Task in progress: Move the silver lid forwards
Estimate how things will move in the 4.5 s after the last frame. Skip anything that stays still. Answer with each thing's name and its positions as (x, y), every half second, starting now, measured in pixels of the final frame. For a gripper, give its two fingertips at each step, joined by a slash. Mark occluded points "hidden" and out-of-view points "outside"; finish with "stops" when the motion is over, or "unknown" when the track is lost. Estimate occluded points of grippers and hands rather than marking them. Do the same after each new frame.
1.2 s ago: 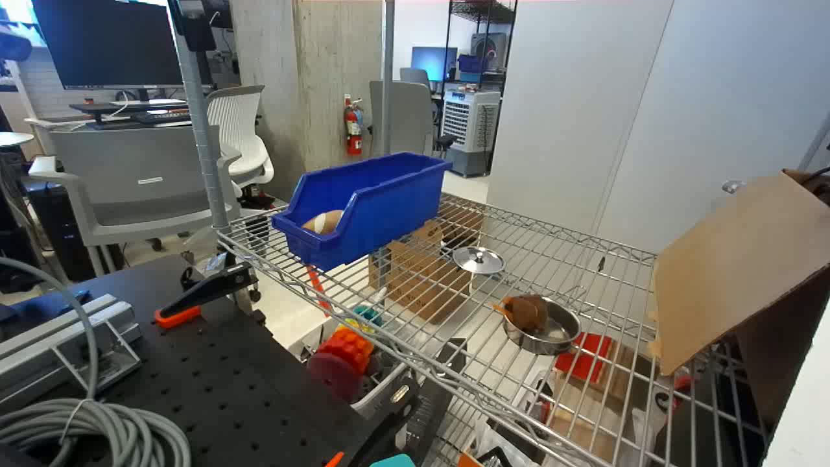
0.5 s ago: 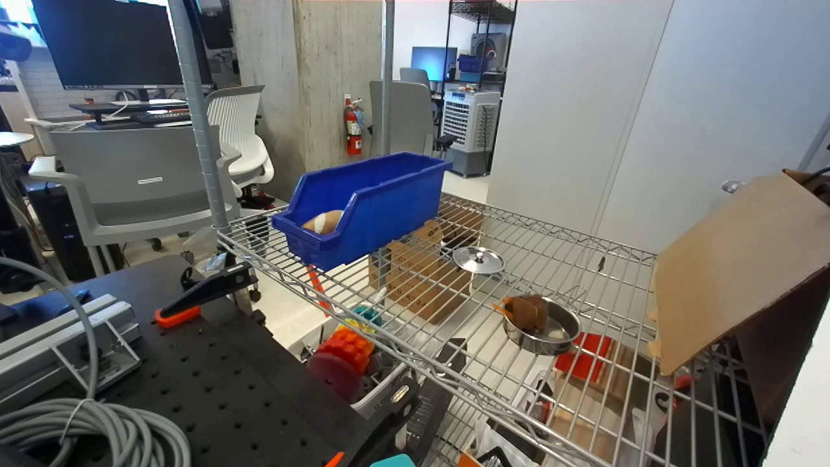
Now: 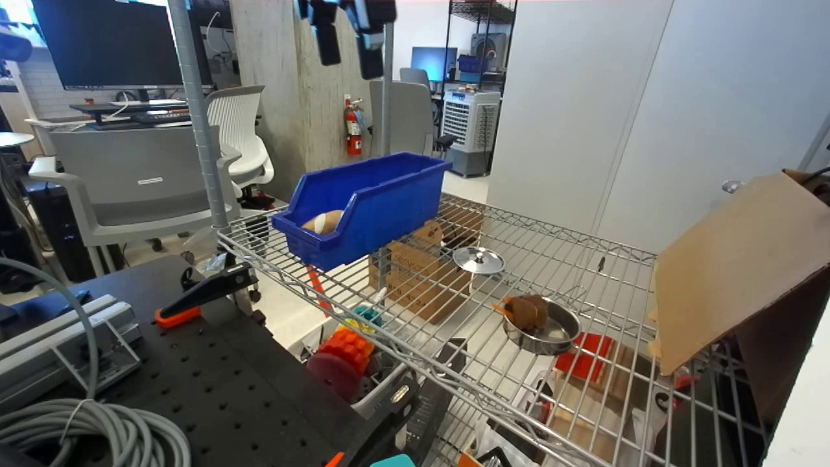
silver lid: (479, 261) (479, 261) (479, 261) (479, 261) (479, 261) (479, 261) (481, 257) (481, 254) (457, 271) (437, 284)
black robot gripper: (331, 64)/(373, 78) (408, 130)/(456, 146) (449, 188)/(496, 205) (452, 218)/(495, 235) (456, 234)/(493, 248) (466, 248)/(494, 259) (473, 250)/(492, 258) (478, 251)/(487, 257) (453, 267)/(462, 273) (433, 280)/(442, 287)

